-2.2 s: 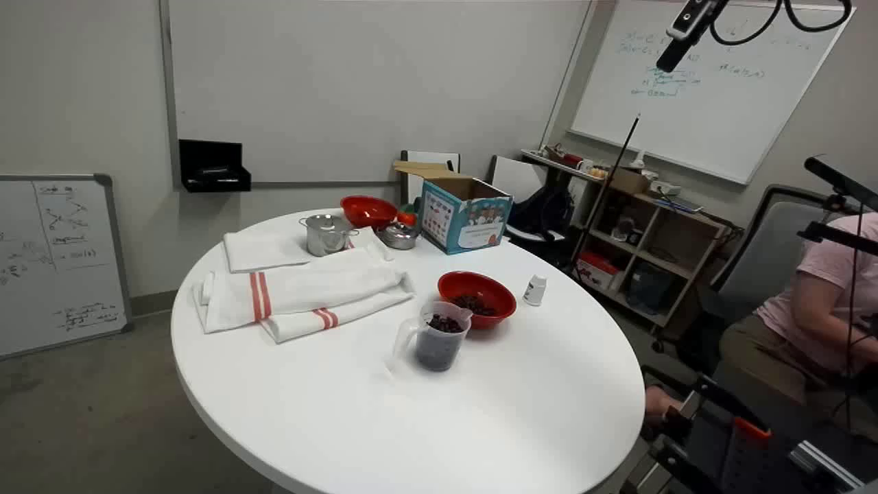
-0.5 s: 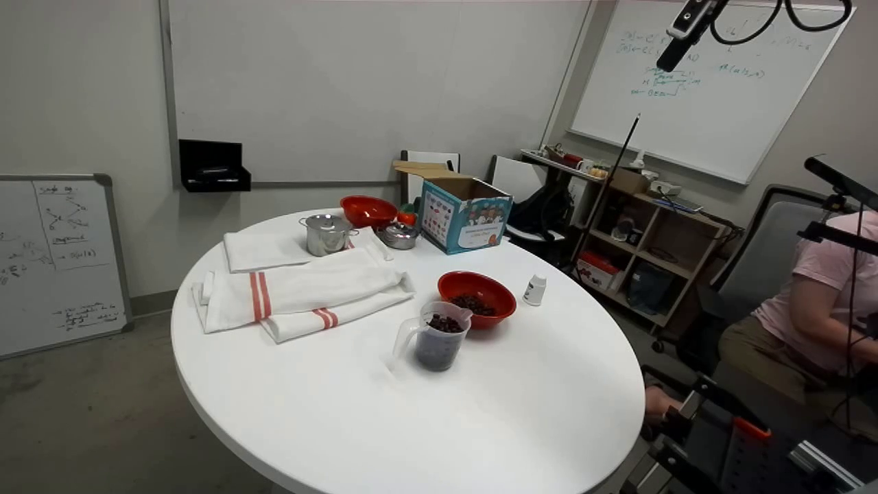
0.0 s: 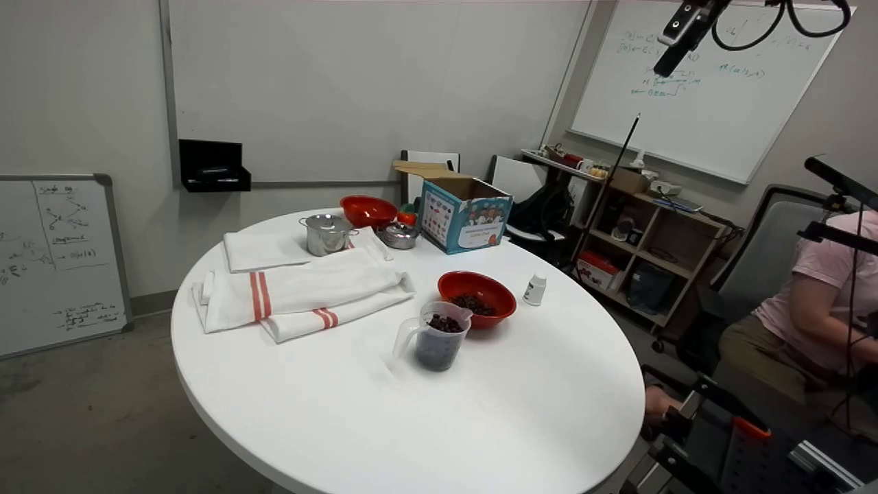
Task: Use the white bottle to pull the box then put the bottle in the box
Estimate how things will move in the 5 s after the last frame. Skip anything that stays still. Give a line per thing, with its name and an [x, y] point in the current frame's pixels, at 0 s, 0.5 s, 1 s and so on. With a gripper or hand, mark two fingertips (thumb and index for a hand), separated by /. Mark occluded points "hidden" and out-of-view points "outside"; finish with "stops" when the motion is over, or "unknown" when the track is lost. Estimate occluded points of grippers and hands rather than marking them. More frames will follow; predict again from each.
human hand on the left: outside outside outside [724, 317]/[708, 317] [719, 312]/[706, 310] [710, 305]/[697, 306] [708, 298]/[692, 303] [723, 284]/[706, 288] [726, 270]/[715, 279] [727, 272]/[716, 281] [742, 282]/[733, 290]
gripper: [659, 74]/[663, 47] [630, 110]/[613, 91] [601, 150]/[574, 137] [598, 154]/[571, 143] [580, 173]/[551, 170] [576, 194]/[545, 193] [574, 223]/[541, 221] [563, 240]/[529, 235] [562, 249]/[528, 246] [562, 258]/[528, 256] [565, 271]/[531, 268]

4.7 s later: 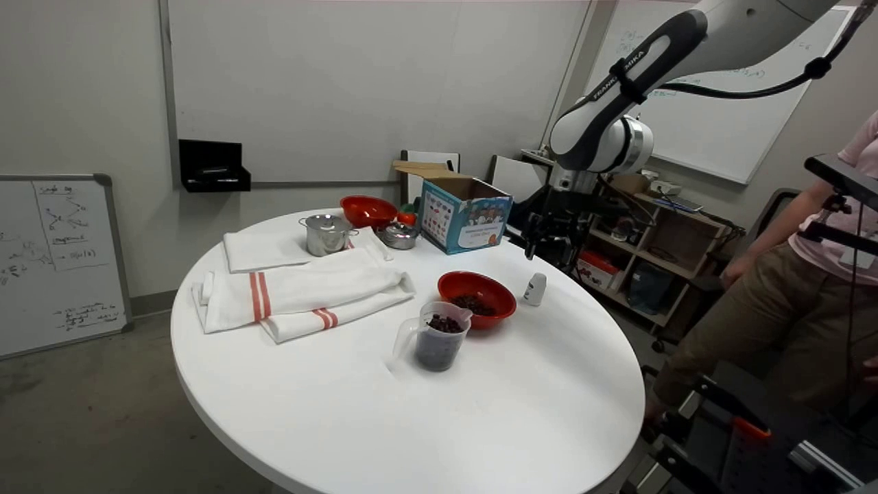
small white bottle: [535, 290] [535, 290] [535, 290] [532, 287] [531, 287] [530, 287] [530, 287] [530, 286] [528, 280] [522, 260] [505, 239]
gripper: [563, 263]/[530, 260] [564, 274]/[530, 271] [552, 279]/[533, 278] [539, 275]/[539, 275] [537, 271]/[535, 271] [542, 266]/[523, 265] [551, 272]/[520, 271] [544, 279]/[525, 278] [542, 279]/[531, 279] [539, 257]/[529, 257] [517, 232]/[506, 233]

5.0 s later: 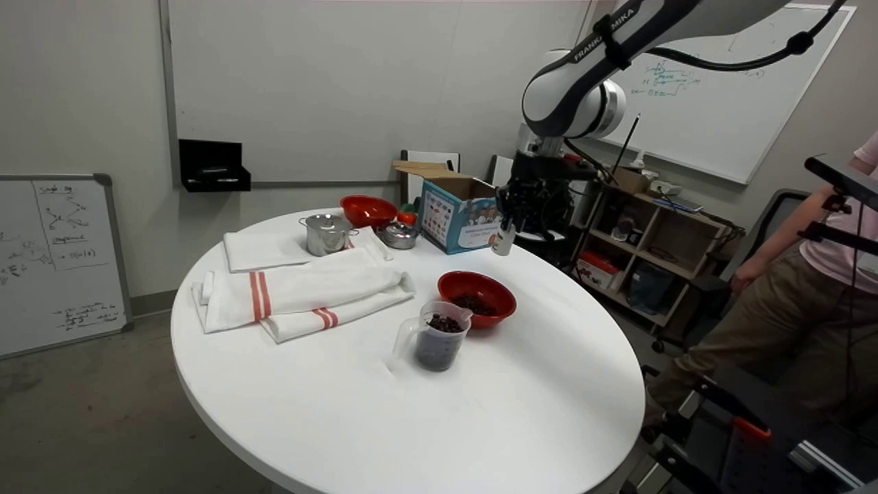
small white bottle: [505, 239] [505, 194] [503, 144] [500, 146] [488, 147] [478, 159] [474, 170] [472, 178] [472, 188] [474, 193] [477, 195]
gripper: [517, 232]/[506, 233] [516, 186]/[505, 185] [517, 135]/[506, 133] [517, 137]/[505, 135] [501, 138]/[489, 134] [488, 154]/[476, 151] [482, 165]/[471, 161] [480, 174]/[469, 171] [481, 185]/[470, 183] [482, 189]/[470, 187] [486, 190]/[474, 189]

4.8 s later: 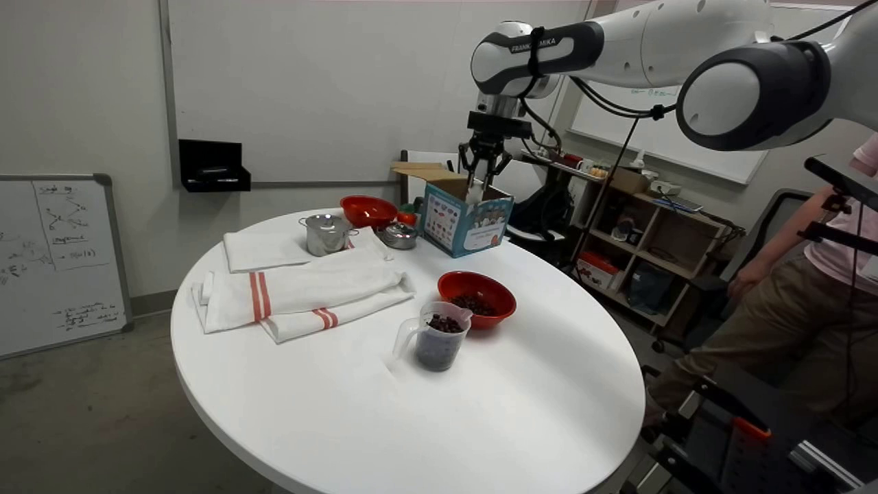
small white bottle: [475, 193] [481, 198] [490, 203] [500, 207] [508, 212] [515, 220] [528, 229] [531, 222] [513, 202] [502, 192] [522, 200]
blue cardboard box: [464, 213] [465, 216] [466, 218] [469, 221] [473, 224] [480, 229] [495, 237] [505, 242] stops
gripper: [484, 189]/[472, 187] [491, 194]/[479, 193] [499, 198]/[487, 196] [511, 201]/[499, 199] [520, 206]/[508, 203] [524, 215]/[512, 212] [538, 224]/[525, 221] [548, 225]/[535, 222] [521, 190]/[508, 185] [511, 184]/[499, 180] [536, 193]/[524, 189]

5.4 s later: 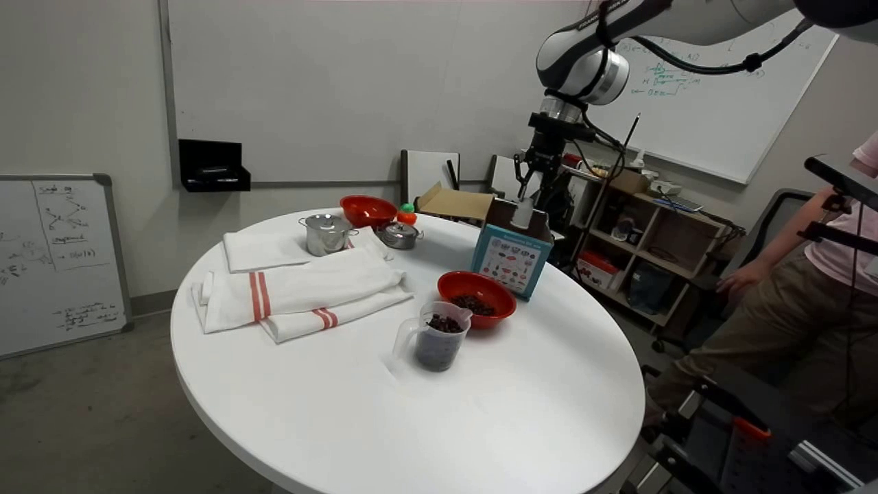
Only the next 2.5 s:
small white bottle: [523, 213] [523, 231] hidden hidden hidden hidden
gripper: [534, 206]/[522, 203] [533, 228]/[521, 225] [527, 242]/[515, 238] [534, 241]/[505, 232] [527, 205]/[495, 192] [532, 170]/[499, 157]

